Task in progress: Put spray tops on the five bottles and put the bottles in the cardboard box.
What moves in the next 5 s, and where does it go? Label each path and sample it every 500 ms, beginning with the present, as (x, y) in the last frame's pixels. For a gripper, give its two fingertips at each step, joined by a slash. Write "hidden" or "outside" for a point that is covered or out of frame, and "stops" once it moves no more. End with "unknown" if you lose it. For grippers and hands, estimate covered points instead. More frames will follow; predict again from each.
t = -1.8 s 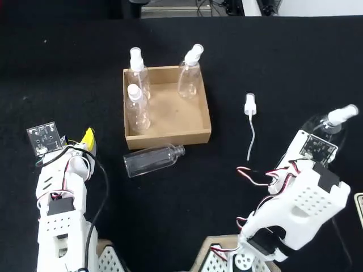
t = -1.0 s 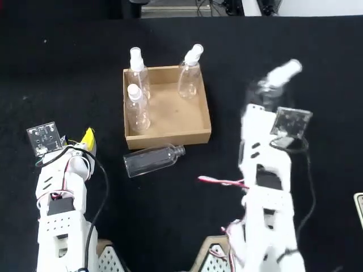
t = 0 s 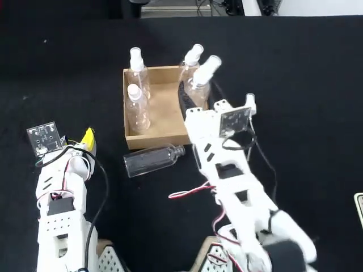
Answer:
clear spray bottle with white top: (200, 88) (188, 92) (176, 96) (168, 90) (166, 93) (167, 95) stops
right gripper: (181, 81)/(210, 78) (170, 83)/(199, 80) (158, 86)/(187, 83) (151, 83)/(177, 77) (149, 86)/(173, 80) (150, 88)/(175, 82) (150, 89)/(174, 83) stops

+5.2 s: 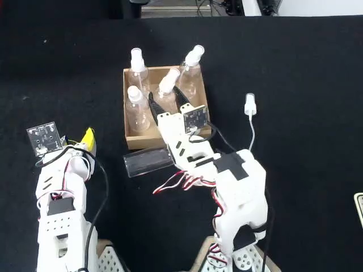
clear spray bottle with white top: (138, 76) (138, 76) (139, 76) (140, 76) (144, 75) stops
clear spray bottle with white top: (191, 73) (191, 73) (191, 73) (192, 74) (198, 78) stops
right gripper: (150, 91)/(174, 86) (154, 90)/(179, 84) (154, 90)/(180, 84) (156, 91)/(182, 84) (156, 95)/(183, 89) (156, 95)/(182, 89) (155, 95)/(184, 87) (154, 94)/(186, 84) (154, 89)/(186, 79) (153, 81)/(187, 71) (153, 71)/(190, 61)

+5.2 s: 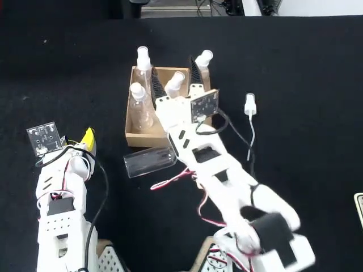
clear plastic bottle: (153, 160) (153, 160) (153, 160) (153, 160) (153, 160) (163, 164) (164, 167) (164, 167) (164, 167) (178, 176) (187, 179)
left gripper: (66, 135)/(91, 128) (66, 135)/(91, 128) (82, 141)/(107, 138) (103, 147)/(126, 151) (105, 152)/(125, 158) (116, 155)/(135, 163) (116, 178)/(134, 188) (120, 175)/(137, 186) (121, 160)/(140, 169) (141, 173)/(159, 185) (168, 187)/(182, 202)
right gripper: (153, 67)/(191, 56) (191, 60)/(230, 51) (217, 92)/(251, 88) (239, 135)/(268, 135) (238, 142)/(265, 142) stops

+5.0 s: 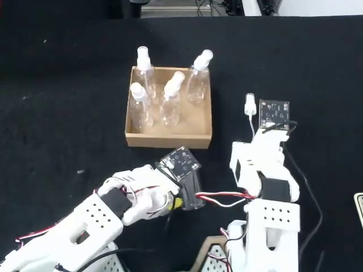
clear plastic bottle: (187, 179) (182, 180) (178, 181) stops
white spray top with tube: (251, 120) (251, 120) (251, 120) (251, 120) (251, 120) (258, 120) (263, 116) hidden hidden hidden (117, 146)
left gripper: (168, 187)/(182, 202) (154, 177)/(170, 191) (140, 168)/(158, 180) (135, 164)/(154, 176) (135, 163)/(154, 176) (135, 163)/(154, 176) (112, 156)/(134, 163) (66, 155)/(89, 153) (39, 157)/(62, 149) (47, 160)/(71, 154) (56, 163)/(79, 159)
right gripper: (239, 141)/(266, 141) (243, 124)/(268, 124) (246, 107)/(270, 107) (246, 102)/(266, 101) (243, 104)/(258, 102) (251, 103)/(263, 102) (255, 98)/(266, 97) (191, 126)/(200, 123) (146, 154)/(156, 146) (154, 167)/(168, 156) (162, 180)/(180, 166)

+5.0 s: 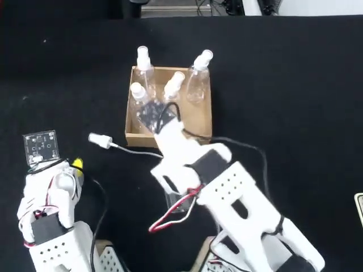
clear plastic bottle: (176, 182) (176, 182) (174, 186) (194, 173) (226, 160) (236, 165) (248, 164) (258, 163) (258, 163) (268, 151) (220, 130)
white spray top with tube: (117, 146) (117, 146) (114, 147) (112, 147) (112, 147) (112, 147) (112, 147) (112, 147) (109, 151) (101, 163) (71, 130)
left gripper: (56, 163)/(79, 159) (60, 167)/(83, 164) (62, 168)/(85, 165) (61, 166)/(84, 163) (61, 153)/(84, 149) (80, 142)/(100, 135) (85, 146)/(103, 131) (89, 149)/(105, 128) (91, 142)/(105, 123) (91, 146)/(101, 139) (58, 103)/(72, 98)
right gripper: (162, 180)/(180, 166) (167, 191)/(186, 177) (167, 197)/(186, 183) (187, 183)/(206, 171) (218, 168)/(239, 161) (226, 172)/(248, 167) (238, 170)/(260, 168) (248, 168)/(269, 168) (248, 168)/(269, 168) (256, 155)/(279, 156) (205, 140)/(233, 130)

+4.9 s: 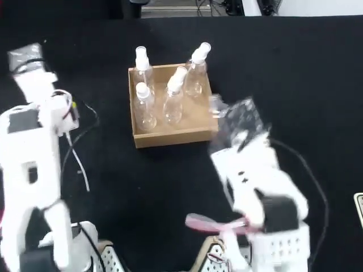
clear plastic bottle: (230, 131) (181, 125) (172, 135) (172, 135) (174, 134) (178, 133) (212, 121) (285, 100) (320, 97) (323, 108) (327, 120)
white spray top with tube: (70, 141) (76, 86) (126, 37) (136, 47) (150, 67) (165, 94) (211, 91) (293, 70) (331, 72) (334, 86) (337, 101)
left gripper: (58, 114)/(71, 109) (54, 59)/(76, 55) (98, 5)/(124, 1) (116, 11)/(140, 11) (135, 29)/(157, 30) (148, 56)/(182, 63) (97, 69)/(141, 68) (66, 100)/(102, 89) (72, 125)/(103, 114) (74, 129)/(105, 118) (75, 129)/(105, 118)
right gripper: (214, 140)/(243, 131) (168, 138)/(193, 122) (157, 146)/(181, 128) (156, 146)/(181, 128) (158, 146)/(182, 128) (161, 146)/(185, 126) (197, 131)/(226, 120) (265, 102)/(301, 106) (298, 93)/(334, 104) (304, 102)/(337, 114) (312, 114)/(341, 126)

